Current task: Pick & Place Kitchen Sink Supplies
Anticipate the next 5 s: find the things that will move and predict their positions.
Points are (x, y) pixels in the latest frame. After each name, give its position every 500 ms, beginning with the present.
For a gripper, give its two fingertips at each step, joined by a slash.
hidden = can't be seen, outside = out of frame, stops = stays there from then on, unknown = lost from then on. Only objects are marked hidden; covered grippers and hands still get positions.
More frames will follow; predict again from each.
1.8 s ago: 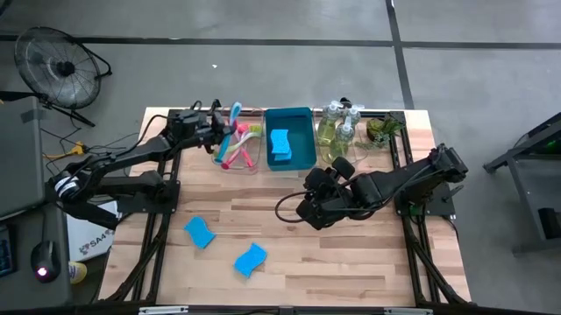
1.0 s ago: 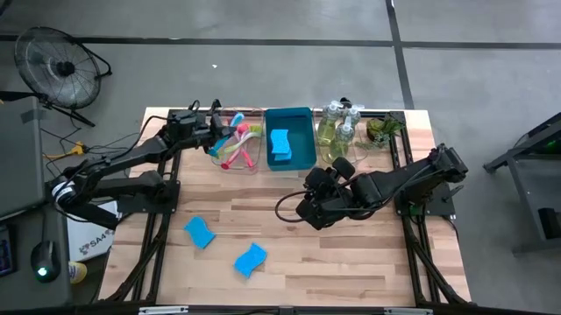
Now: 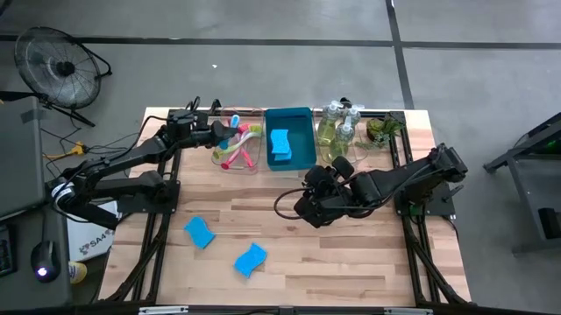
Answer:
blue dish brush: (230, 131) (231, 129) (235, 132) (238, 129) (242, 141) stops
robot's left gripper: (234, 134)/(239, 130) (234, 133)/(240, 133) (236, 136)/(243, 139) (235, 132)/(242, 140) (232, 139)/(238, 148) (238, 143)/(241, 153) (231, 154)/(229, 165) (216, 173)/(210, 188) (204, 205)/(193, 220) (195, 222)/(183, 237) (191, 239)/(181, 253)

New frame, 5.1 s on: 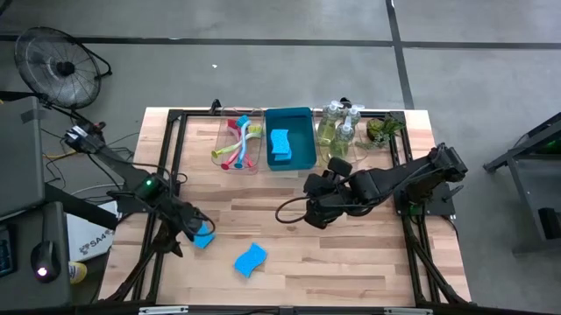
blue sponge: (199, 232) (199, 232) (199, 232) (199, 232) (199, 232) (199, 232) hidden hidden hidden hidden (217, 226)
robot's left gripper: (192, 241)/(182, 256) (195, 245)/(181, 258) (199, 234)/(186, 247) (203, 232)/(188, 244) (206, 229)/(188, 243) (209, 224)/(190, 237) (210, 224)/(191, 237) (208, 225)/(194, 234) (206, 226)/(197, 233) (204, 227)/(198, 232) (214, 225)/(209, 229)

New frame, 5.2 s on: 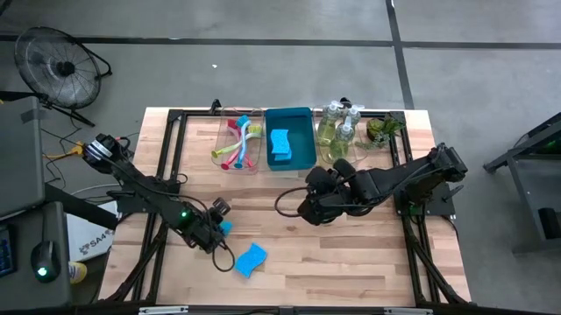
blue sponge: (217, 226) (235, 209) (249, 182) (257, 170) (261, 168) (261, 168) (262, 169) (264, 169) (268, 168) (280, 165) (283, 159)
robot's left gripper: (221, 220)/(217, 224) (239, 201)/(237, 206) (251, 170)/(250, 175) (262, 164)/(261, 169) (263, 163)/(262, 168) (264, 164)/(263, 169) (264, 164)/(263, 169) (265, 167)/(264, 172) (264, 162)/(262, 174) (239, 149)/(238, 162) (222, 141)/(225, 157)
robot's right gripper: (308, 189)/(315, 179) (294, 191)/(301, 182) (284, 189)/(291, 179) (275, 178)/(283, 171) (266, 180)/(275, 172) (263, 180)/(272, 172) (267, 178)/(269, 176) (267, 179)/(268, 179) (273, 176)/(273, 176) (288, 170)/(288, 170) (292, 155)/(292, 155)

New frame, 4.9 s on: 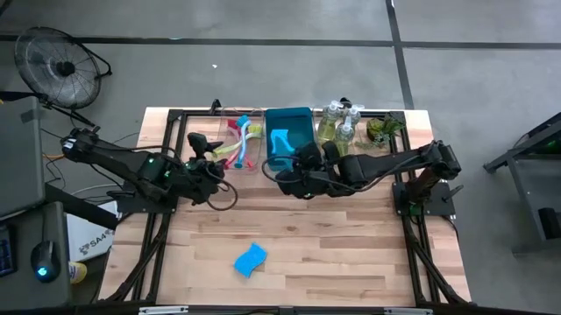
blue sponge: (283, 158) (281, 159) (279, 155) (277, 150) (274, 140) (270, 129) (270, 127) (272, 130) (275, 132) (278, 134) (280, 136)
robot's left gripper: (223, 142)/(226, 157) (219, 140)/(221, 155) (211, 138)/(213, 153) (201, 135)/(204, 151) stops
robot's right gripper: (292, 156)/(292, 156) (291, 159)/(291, 159) (288, 162)/(288, 162) (279, 162)/(280, 162) (275, 145)/(275, 145) (275, 133)/(275, 133) (275, 131)/(275, 131) (276, 132)/(276, 132) (274, 141)/(274, 141) (280, 142)/(280, 142) (281, 141)/(283, 141)

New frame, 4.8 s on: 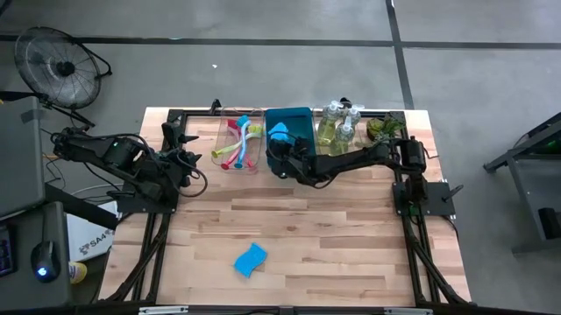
blue sponge: (279, 135) (281, 138) (283, 140) hidden hidden (298, 152) stops
robot's left gripper: (198, 136)/(201, 153) (199, 138)/(201, 154) (199, 138)/(201, 154) (199, 139)/(201, 155) (200, 141)/(202, 157) (207, 153)/(207, 171) (225, 170)/(224, 187) (240, 188)/(238, 205) (241, 215)/(240, 232) (240, 237)/(241, 254) (249, 233)/(249, 250)
robot's right gripper: (282, 141)/(283, 142) (281, 138)/(285, 140) (279, 134)/(287, 137) (281, 124)/(289, 127) (265, 142)/(273, 140) (260, 167)/(267, 162) (288, 170)/(296, 162) (312, 189)/(317, 181) (322, 192)/(326, 185) (322, 205)/(324, 196) (328, 197)/(329, 190)

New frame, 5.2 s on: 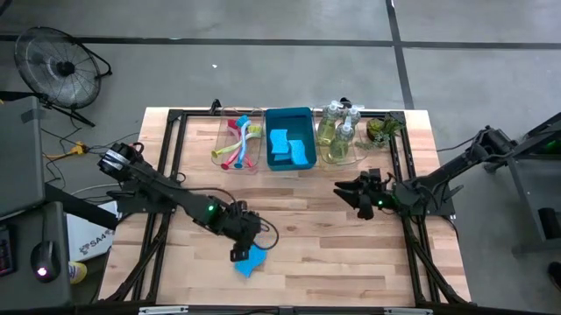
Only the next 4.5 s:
robot's left gripper: (252, 227)/(252, 243) (242, 244)/(249, 257) (246, 256)/(258, 270) (260, 255)/(270, 271) (244, 245)/(256, 261) (249, 242)/(261, 258) (252, 245)/(262, 262) (248, 246)/(255, 257) (251, 241)/(254, 249) (269, 227)/(271, 236)
robot's right gripper: (334, 191)/(334, 185) (344, 199)/(342, 192) (347, 214)/(343, 206) (347, 219)/(344, 211) (347, 217)/(343, 209) (346, 217)/(344, 210) (346, 217)/(344, 210) (345, 216)/(343, 209) (345, 215)/(343, 209) (338, 214)/(337, 210)

